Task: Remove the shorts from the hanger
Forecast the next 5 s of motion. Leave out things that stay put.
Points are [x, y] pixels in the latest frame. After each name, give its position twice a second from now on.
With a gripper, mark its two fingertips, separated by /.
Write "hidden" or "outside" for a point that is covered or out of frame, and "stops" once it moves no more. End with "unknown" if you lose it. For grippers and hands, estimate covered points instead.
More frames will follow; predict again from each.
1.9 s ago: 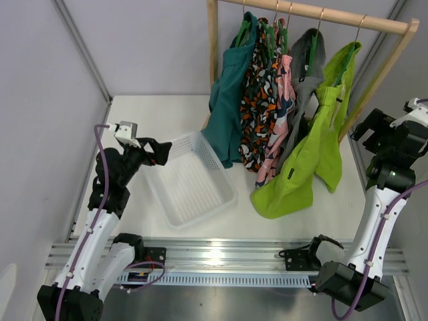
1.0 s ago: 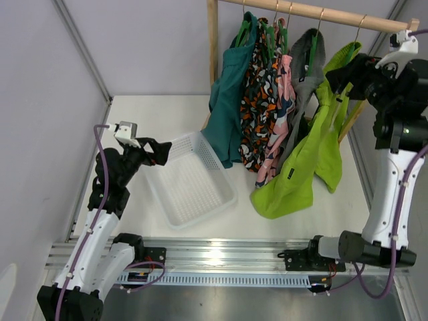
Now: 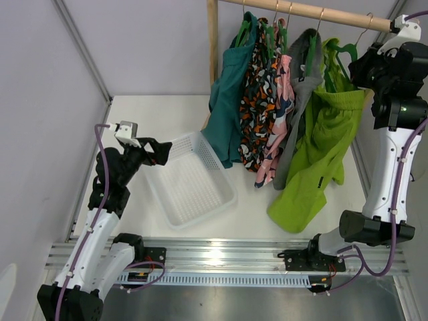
lime green shorts: [321, 142] [333, 143] [335, 182] [326, 195] [318, 194] [313, 192] [299, 187] [293, 187] [299, 194] stops
green plastic hanger: [345, 66] [353, 71] [346, 135] [316, 162] [299, 168] [288, 170] [268, 168] [268, 150] [262, 149] [254, 173] [249, 182]
robot's left gripper: [149, 138]/[170, 142] [152, 136]/[173, 143] [165, 138]/[182, 146] [193, 158]/[206, 170] [229, 165]/[248, 172] [242, 153]/[259, 157] [224, 145]/[224, 145] [212, 152]/[215, 152] [192, 139]/[211, 154] [211, 156]/[218, 185] [225, 183]/[225, 183]
robot's right gripper: [353, 64]/[354, 65] [365, 58]/[367, 58] [357, 131]/[359, 131] [326, 172]/[328, 171] [310, 174]/[311, 173] [305, 176]/[306, 174] [301, 176]/[302, 175] [300, 172]/[301, 171] [301, 153]/[302, 152] [275, 177]/[275, 176] [275, 182]/[275, 181]

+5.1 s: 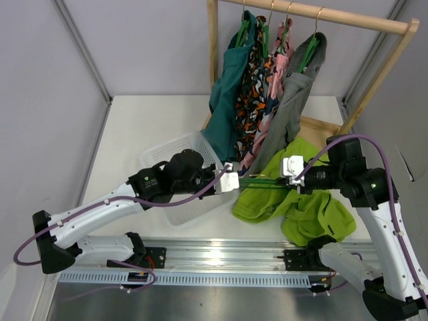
green plastic hanger: [249, 183] [228, 179] [222, 186] [220, 184] [213, 171] [224, 179] [236, 191] [241, 189] [261, 157] [319, 105] [348, 116]
robot's left gripper: [224, 183]/[224, 183] [211, 188]/[211, 188] [206, 195]/[206, 195] [202, 196]/[202, 196] [181, 187]/[181, 187] [194, 189]/[194, 189] [202, 196]/[202, 196] [209, 190]/[209, 196] [162, 155]/[182, 184] [180, 170]/[196, 194] [179, 170]/[196, 194]
robot's right gripper: [276, 183]/[276, 181] [294, 172]/[312, 153] [294, 172]/[309, 161] [304, 164]/[304, 163] [313, 171]/[314, 171] [298, 186]/[311, 163] [280, 200]/[280, 174] [277, 197]/[277, 195] [300, 180]/[300, 179] [338, 150]/[340, 150] [349, 155]/[350, 155]

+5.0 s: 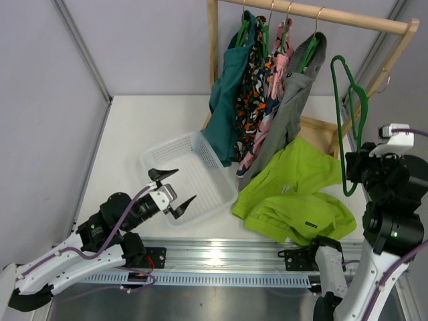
lime green shorts: [297, 195] [297, 195] [297, 195] [297, 195] [297, 195] [297, 195] [294, 194] [274, 192] [166, 160] [124, 151] [142, 141]
green plastic hanger: [350, 117] [358, 73] [351, 75] [357, 77] [352, 74] [356, 75] [353, 74] [350, 74] [357, 80] stops
robot's left gripper: [180, 170]/[196, 194] [180, 172]/[196, 196] [182, 174]/[197, 198] [188, 178]/[202, 204] [228, 184]/[237, 210] [258, 202]/[265, 223] [267, 209]/[267, 209] [245, 166]/[245, 166] [129, 71]/[129, 71] [110, 48]/[110, 48] [124, 32]/[124, 32]
robot's right gripper: [349, 153]/[351, 153] [360, 98]/[361, 98] [352, 103]/[354, 103] [339, 130]/[372, 128] [310, 179]/[336, 172] [298, 183]/[320, 172] [298, 182]/[320, 171] [304, 176]/[328, 169] stops

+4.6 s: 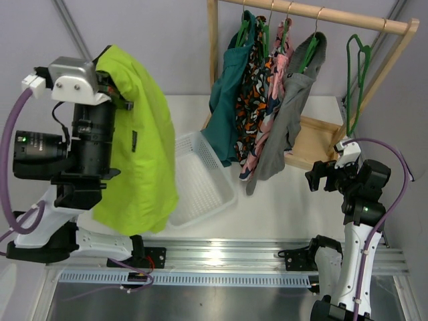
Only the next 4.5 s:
lime green shorts: [136, 144] [142, 141] [149, 137] [145, 139] [169, 146] [194, 157] [193, 171] [194, 181] stops
robot's left gripper: [112, 45]/[112, 45] [126, 38]/[126, 38] [119, 56]/[119, 56] [72, 42]/[72, 42] [146, 49]/[146, 49] [164, 104]/[164, 104] [164, 139]/[164, 139] [168, 153]/[189, 164] [162, 163]/[182, 176] [153, 159]/[176, 171]
robot's right gripper: [307, 173]/[331, 168] [307, 174]/[331, 169] [307, 174]/[331, 169] [307, 174]/[331, 169] [307, 174]/[331, 169] [307, 174]/[331, 169] [307, 174]/[332, 169] [306, 175]/[330, 169] [307, 171]/[331, 164] [324, 162]/[350, 169]

